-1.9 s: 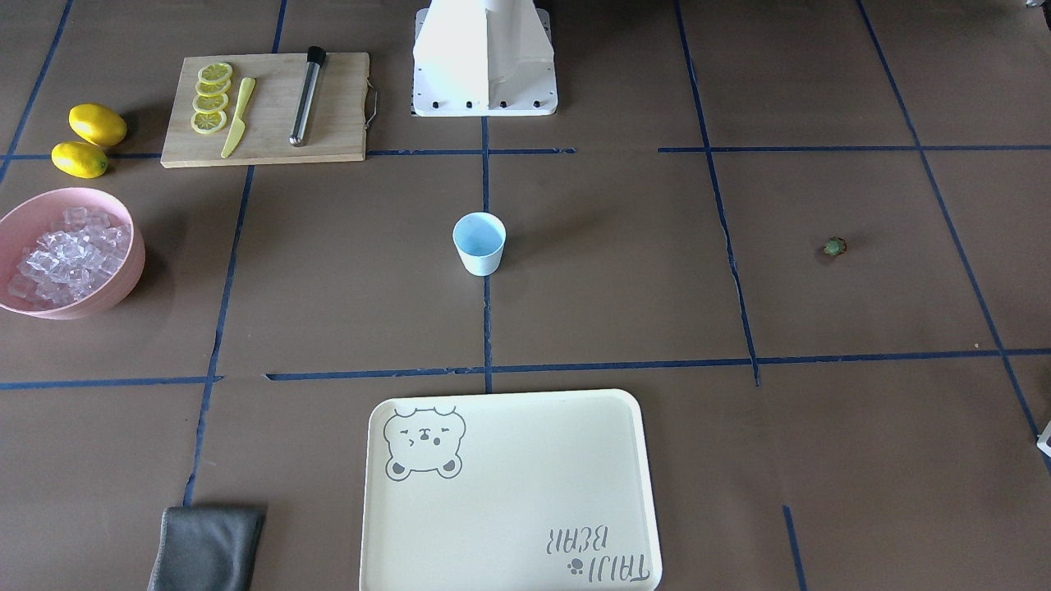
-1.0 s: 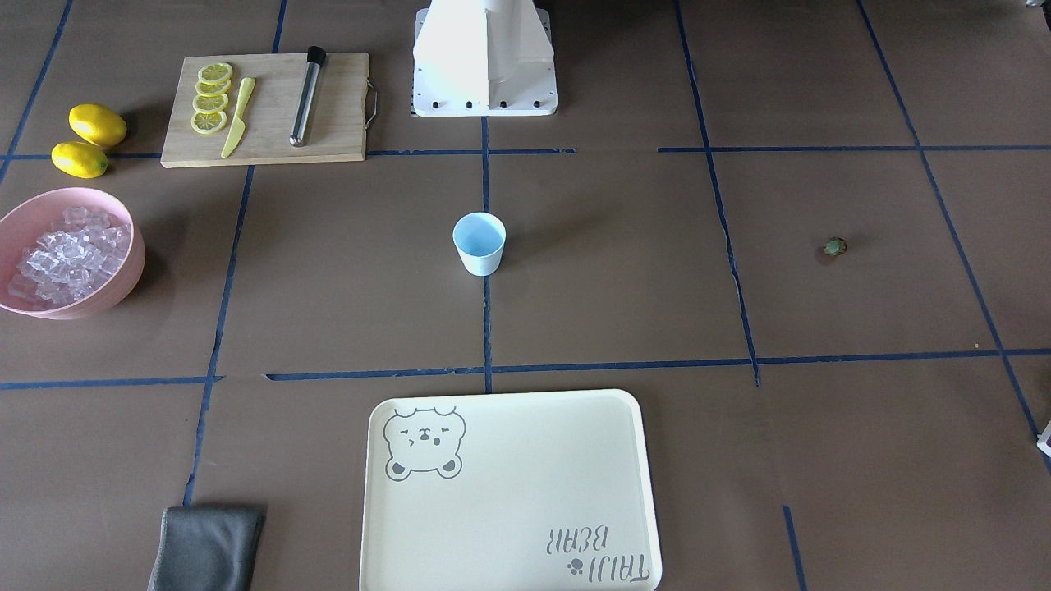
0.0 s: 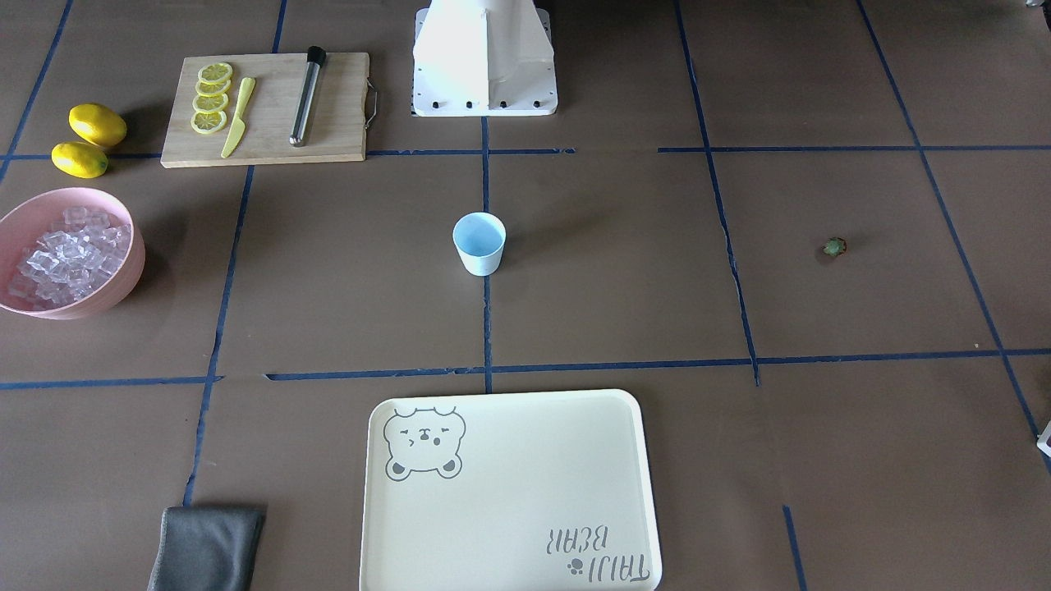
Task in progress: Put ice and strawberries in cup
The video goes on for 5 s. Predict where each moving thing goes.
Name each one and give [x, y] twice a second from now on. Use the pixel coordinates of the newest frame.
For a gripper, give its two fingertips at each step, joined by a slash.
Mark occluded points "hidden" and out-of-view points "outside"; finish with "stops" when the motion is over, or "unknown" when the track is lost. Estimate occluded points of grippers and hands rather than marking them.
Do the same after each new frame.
clear ice cube: [49, 240] [49, 240] [49, 240] [49, 240] [49, 240] [49, 240] [46, 237] [32, 226] [22, 215] [195, 204] [367, 194]
robot's right gripper: outside [59, 223]/outside [72, 233]/[7, 256] [87, 234]/[28, 256] [86, 235]/[38, 255] [70, 241]/[45, 251] [61, 233]/[43, 241] [17, 211]/outside [48, 217]/[25, 223] [228, 199]/[207, 204] [407, 183]/[387, 187]

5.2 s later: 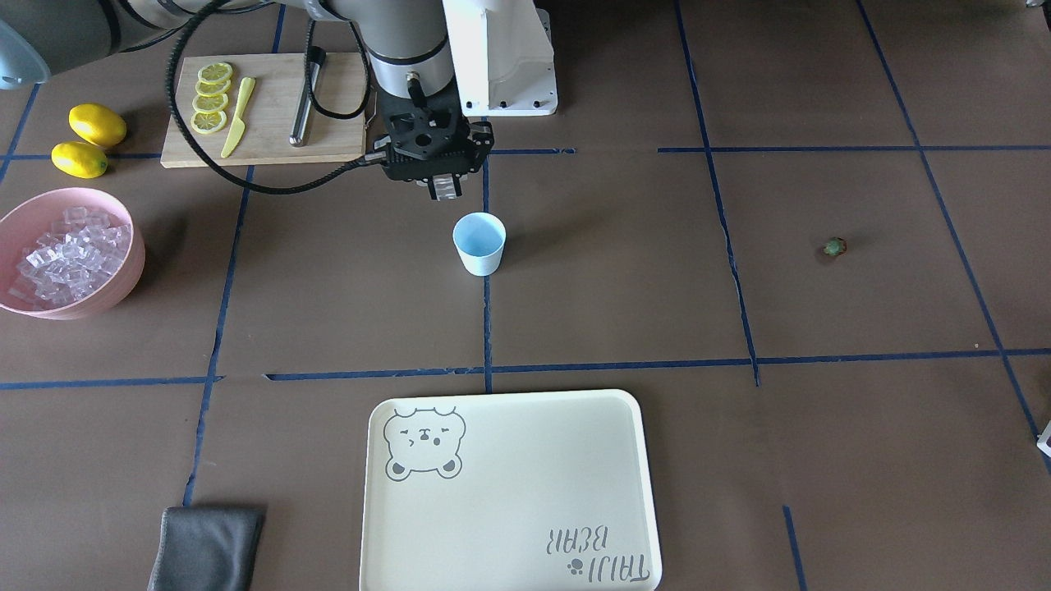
clear ice cube: [445, 189] [476, 219] hidden hidden hidden hidden hidden hidden hidden hidden hidden
robot's right gripper: [457, 192]/[438, 195] [488, 219]/[470, 222] [489, 219]/[471, 222] [504, 216]/[459, 223] [509, 211]/[447, 221] [420, 220]/[351, 235] [261, 219]/[187, 244] [110, 198]/[32, 229] [46, 186]/outside [64, 211]/outside [97, 235]/[32, 264]

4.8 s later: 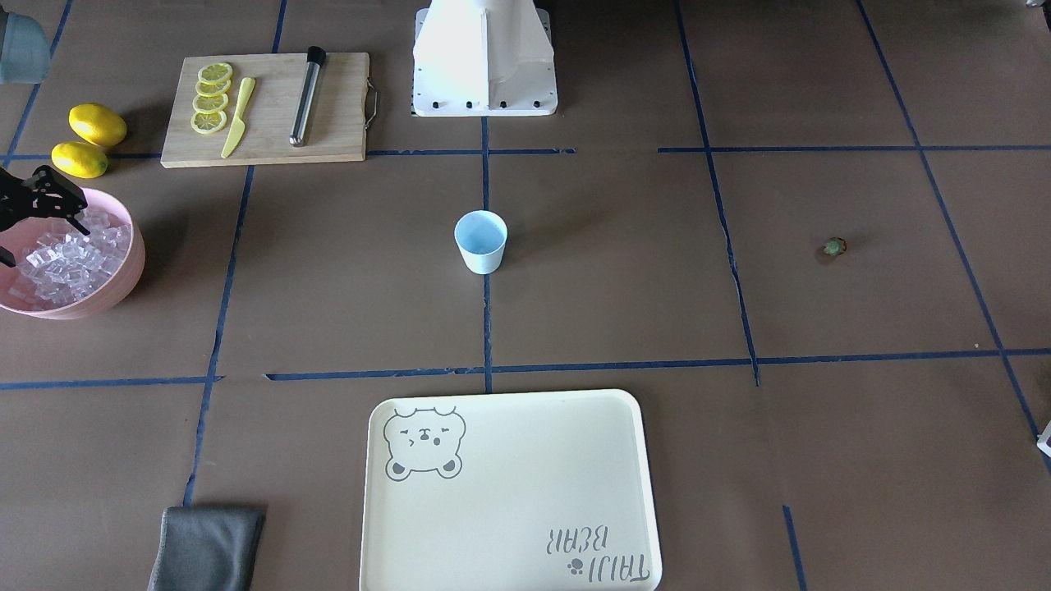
clear ice cube: [76, 250] [76, 250] [76, 250] [76, 250] [76, 250] [76, 250] [75, 249] [88, 244] [198, 226] [308, 208] [411, 193]
robot's right gripper: [86, 232]/[18, 261] [109, 237]/[48, 265] [111, 238]/[52, 265] [106, 237]/[49, 261] [102, 237]/[49, 259] [104, 238]/[55, 259] [96, 243]/[68, 255] [85, 244]/[67, 252] [92, 232]/[70, 238] [243, 204]/[222, 208] [435, 196]/[415, 196]

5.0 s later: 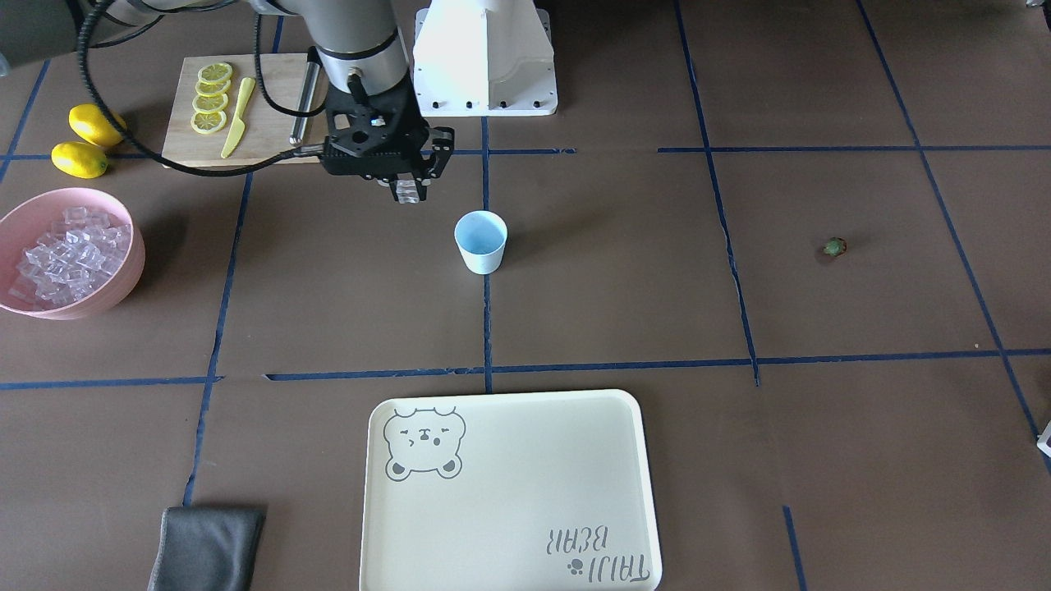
clear ice cube: [407, 192] [445, 206] [482, 219] [486, 231] [481, 243] stops
robot's right gripper: [421, 195]/[401, 196] [507, 218]/[489, 217] [500, 226]/[483, 225] [497, 224]/[476, 223] [506, 218]/[445, 215] [436, 213]/[366, 217] [290, 205]/[212, 222] [133, 204]/[52, 226] [82, 225]/[9, 248] [71, 242]/[1, 254] [59, 249]/outside

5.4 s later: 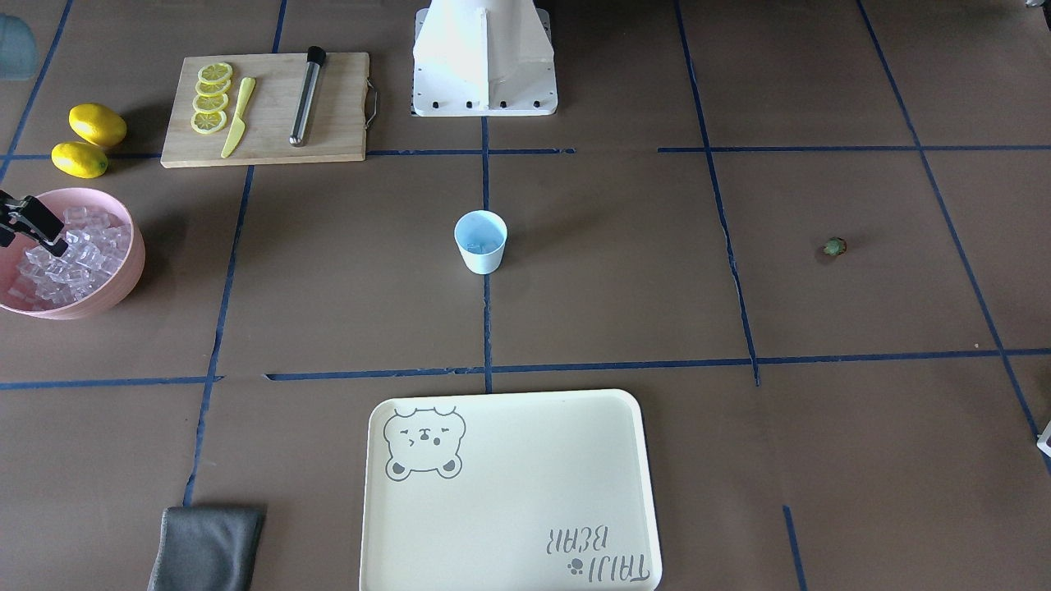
clear ice cube: [39, 264] [39, 264] [39, 264] [39, 264] [39, 264] [32, 259] [10, 242] [27, 234] [100, 229] [263, 220] [413, 213]
robot's right gripper: [63, 252]/[12, 243] [67, 252]/[20, 242] [62, 255]/[25, 247] [62, 259]/[25, 251] [57, 261]/[29, 255] [53, 260]/[36, 256] [27, 247]/[8, 246] [2, 224]/outside [136, 226]/[113, 231] [337, 205]/[316, 208] [442, 217]/[423, 219]

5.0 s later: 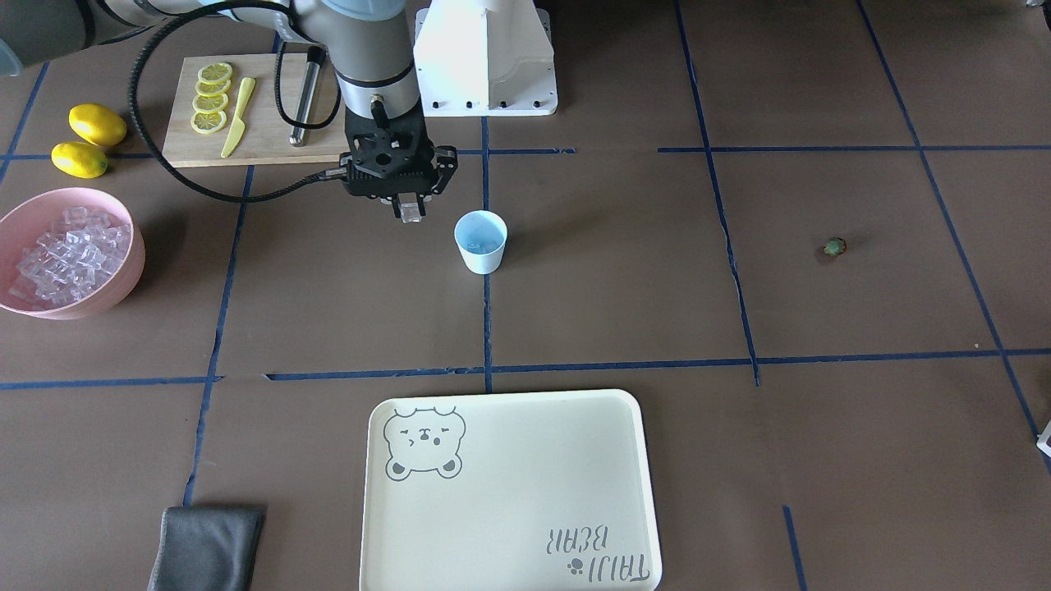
clear ice cube: [411, 212] [436, 224] [461, 237] [479, 247] stops
robot's left gripper: outside outside outside outside outside outside outside outside/[1027, 126] [1021, 148]/[955, 134] [986, 163]/[919, 155] [949, 194]/[888, 189]
robot's right gripper: [435, 215]/[416, 217] [481, 227]/[463, 228] [487, 226]/[469, 227] [499, 228]/[456, 230] [491, 240]/[426, 245] [370, 283]/[296, 297] [99, 316]/[9, 346] outside outside outside outside

